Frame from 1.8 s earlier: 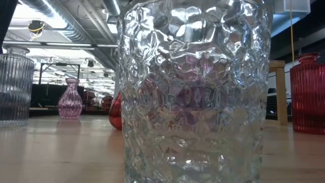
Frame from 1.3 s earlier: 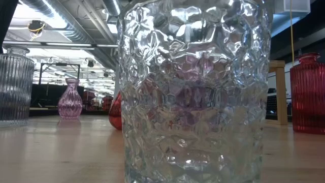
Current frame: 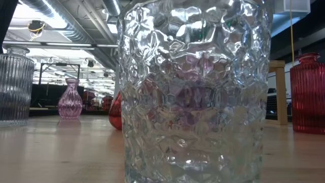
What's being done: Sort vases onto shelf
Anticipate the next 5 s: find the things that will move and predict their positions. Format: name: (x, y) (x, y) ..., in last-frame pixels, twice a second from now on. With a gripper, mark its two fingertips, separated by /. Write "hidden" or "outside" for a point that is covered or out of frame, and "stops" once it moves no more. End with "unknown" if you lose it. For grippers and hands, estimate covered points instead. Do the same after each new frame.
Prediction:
robot's left gripper: (164, 1)/outside (162, 2)/outside (153, 4)/outside (132, 7)/(135, 2) (111, 8)/(114, 6) (111, 8)/(114, 6) (110, 9)/(113, 6) (110, 9)/(113, 6) (110, 9)/(112, 7) (110, 9)/(113, 6) (99, 25)/(100, 22)
robot's right gripper: (168, 13)/(170, 13) (166, 10)/(168, 12) (165, 7)/(168, 10) (147, 9)/(152, 13) (159, 33)/(166, 36) (155, 43)/(163, 46) (156, 51)/(163, 52) (153, 52)/(166, 55) (152, 48)/(166, 51) (148, 14)/(161, 15) outside

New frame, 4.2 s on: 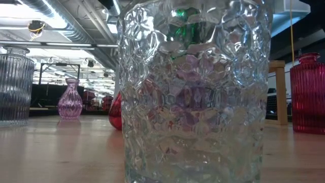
red ribbed bottle vase: (311, 95) (311, 95) (311, 95) (311, 95) (311, 95) (311, 95) (311, 95) (311, 95) (298, 76) (266, 36) (239, 35)
robot's left gripper: (110, 9)/(113, 6) (108, 11)/(110, 8) (87, 39)/(89, 35) (88, 45)/(89, 39) (120, 29)/(123, 20) (119, 30)/(123, 22) stops
robot's right gripper: (152, 40)/(165, 42) outside outside outside outside/(289, 2) (310, 27)/(297, 51) (319, 44)/(298, 62) (313, 65)/(294, 76) (292, 76)/(285, 81) outside/(244, 8) (242, 26)/(248, 29)

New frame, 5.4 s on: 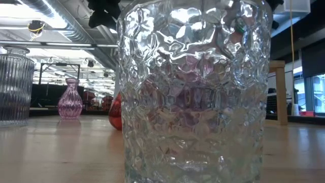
purple glass vase: (194, 93) (194, 93) (194, 93) (194, 93) (194, 93) (194, 93) (194, 93) (194, 93) (193, 88) (188, 64) (183, 41)
robot's left gripper: (120, 32)/(124, 24) (120, 32)/(123, 25) (120, 32)/(123, 25) (120, 32)/(123, 24) (120, 32)/(123, 25) (109, 34)/(113, 26) (83, 40)/(83, 34) (82, 44)/(79, 40) (84, 45)/(82, 42) (86, 45)/(85, 42) (88, 44)/(86, 41)
robot's right gripper: (237, 38)/(244, 41) (234, 42)/(242, 45) (233, 40)/(241, 43) (225, 22)/(232, 25) outside outside (182, 26)/(176, 40) (186, 56)/(187, 65) (179, 54)/(180, 57) (167, 19)/(167, 25) outside

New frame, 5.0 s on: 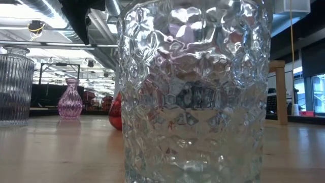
robot's left gripper: (88, 44)/(86, 41) (87, 44)/(86, 41) (86, 44)/(86, 40) (87, 44)/(87, 40) (87, 44)/(87, 40) (88, 44)/(88, 40) (88, 44)/(88, 39) (92, 42)/(92, 38) (90, 43)/(90, 38) (90, 43)/(90, 38) (97, 43)/(98, 39)
robot's right gripper: outside (181, 26)/(183, 27) (178, 36)/(179, 37) (179, 38)/(181, 39) (180, 40)/(184, 42) (176, 30)/(181, 32) (179, 22)/(181, 24) (185, 35)/(185, 35) (185, 44)/(185, 44) (174, 13)/(174, 14) outside/(177, 0)

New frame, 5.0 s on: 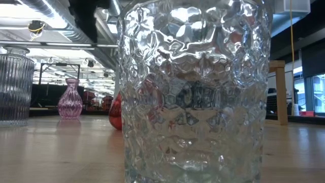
red teardrop vase: (123, 108) (123, 108) (123, 108) (126, 108) (141, 105) (159, 82) (181, 57) (213, 46) (246, 36) (260, 29) (247, 27)
robot's left gripper: (97, 43)/(98, 39) (86, 86)/(82, 80) (92, 97)/(84, 90) (101, 105)/(93, 98) (118, 96)/(112, 89) (112, 107)/(107, 102) (117, 93)/(114, 88) (123, 93)/(122, 88) (124, 93)/(123, 89) stops
robot's right gripper: outside/(177, 0) (171, 31)/(176, 49) (152, 64)/(161, 76) (123, 65)/(132, 75) (114, 78)/(122, 86) (115, 67)/(121, 75) (168, 16)/(175, 21) (226, 11)/(232, 15) (240, 19)/(248, 21) (245, 11)/(252, 13) outside

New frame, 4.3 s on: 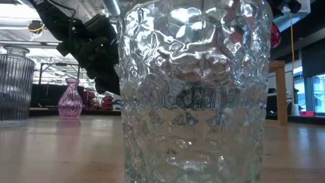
red teardrop vase: (265, 29) (252, 27) (240, 25) (235, 25) (236, 26) hidden hidden hidden hidden hidden hidden
robot's right gripper: (241, 21)/(249, 23) outside/(260, 3) outside outside/(198, 1) outside outside/(248, 6) (243, 20)/(242, 27) (239, 27)/(238, 34) (239, 27)/(238, 34) (238, 23)/(237, 32) outside/(239, 3)

